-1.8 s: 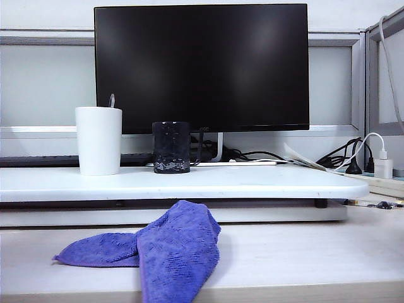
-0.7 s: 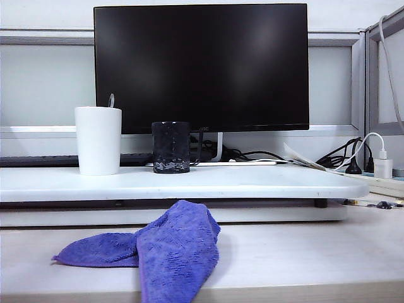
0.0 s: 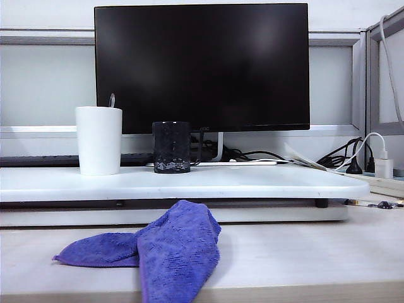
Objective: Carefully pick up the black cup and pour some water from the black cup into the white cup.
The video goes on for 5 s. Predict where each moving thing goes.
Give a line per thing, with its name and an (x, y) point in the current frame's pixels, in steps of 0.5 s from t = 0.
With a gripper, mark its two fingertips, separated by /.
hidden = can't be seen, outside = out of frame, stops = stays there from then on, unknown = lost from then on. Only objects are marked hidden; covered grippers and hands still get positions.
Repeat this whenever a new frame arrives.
black cup: (173, 148) (173, 148) (173, 148) (173, 148) (173, 148) (173, 147) (172, 147) (171, 131) (164, 94) (154, 62) (154, 83)
robot's left gripper: outside (25, 50)/(61, 26) (47, 85)/(87, 76) (48, 67)/(88, 52) (59, 94)/(99, 84) (60, 91)/(99, 83) (60, 91)/(99, 83) (60, 91)/(99, 83) (56, 72)/(96, 64) (54, 65)/(94, 55) (54, 61)/(93, 49)
robot's right gripper: outside (233, 65)/(254, 71) (213, 116)/(233, 119) (194, 140)/(214, 142) (195, 143)/(213, 142) (198, 141)/(206, 141) (193, 135)/(193, 135) (193, 135)/(194, 135) (180, 70)/(181, 70) (172, 62)/(172, 63) (171, 79)/(172, 79)

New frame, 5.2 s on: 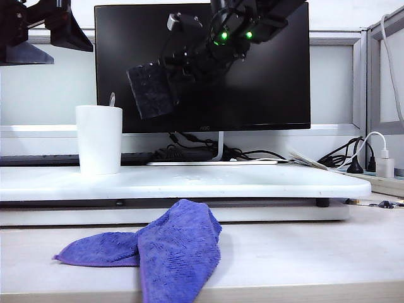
black cup: (153, 90) (143, 98) (144, 99) (143, 95) (140, 89) (140, 86) (139, 86) (138, 82) (139, 81) (140, 81) (131, 76)
robot's left gripper: (54, 61)/(93, 49) (53, 65)/(92, 54) (52, 70)/(92, 60) (52, 71)/(92, 60) (52, 72)/(92, 61) (52, 74)/(92, 63) (52, 74)/(92, 63) (52, 75)/(92, 64) (52, 76)/(92, 65) stops
robot's right gripper: (170, 79)/(170, 79) (153, 78)/(154, 78) (155, 79)/(156, 79) (151, 72)/(151, 71) (145, 64)/(146, 63) (143, 60)/(144, 59) (139, 57)/(139, 57) (139, 53)/(139, 53) stops

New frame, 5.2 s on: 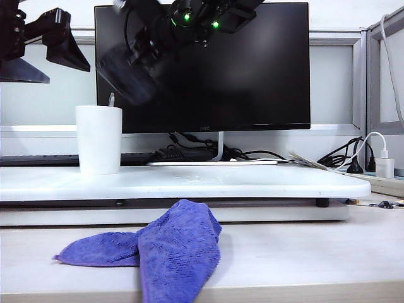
black cup: (129, 74) (157, 56) (169, 85) (166, 124) (158, 140) (157, 142) (162, 143) (175, 142) (169, 144) (162, 146) (162, 146)
robot's left gripper: (49, 81)/(90, 70) (46, 79)/(87, 71) (45, 73)/(86, 65) (43, 70)/(84, 61) (42, 74)/(84, 65) (42, 73)/(83, 65) (41, 75)/(83, 68) (41, 76)/(83, 69) (42, 71)/(83, 64) (42, 69)/(83, 62) outside
robot's right gripper: (137, 47)/(137, 47) (178, 45)/(179, 45) (198, 83)/(198, 83) (192, 127)/(192, 127) (178, 139)/(178, 140) (179, 139)/(179, 139) (186, 145)/(187, 145) (188, 166)/(197, 165) (187, 153)/(200, 152) (179, 133)/(199, 133) (184, 61)/(203, 63)

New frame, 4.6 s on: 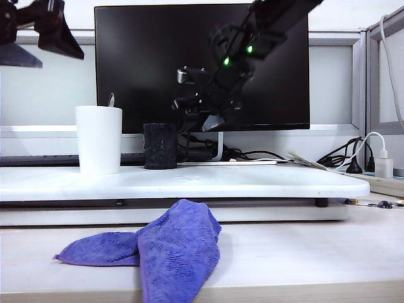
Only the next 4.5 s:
robot's left gripper: (42, 66)/(83, 58) outside outside outside outside outside outside outside outside outside
robot's right gripper: (180, 132)/(201, 131) (194, 12)/(196, 13) outside outside (380, 13)/(380, 13) (383, 53)/(383, 53) (384, 79)/(384, 79) (394, 56)/(394, 56) outside outside

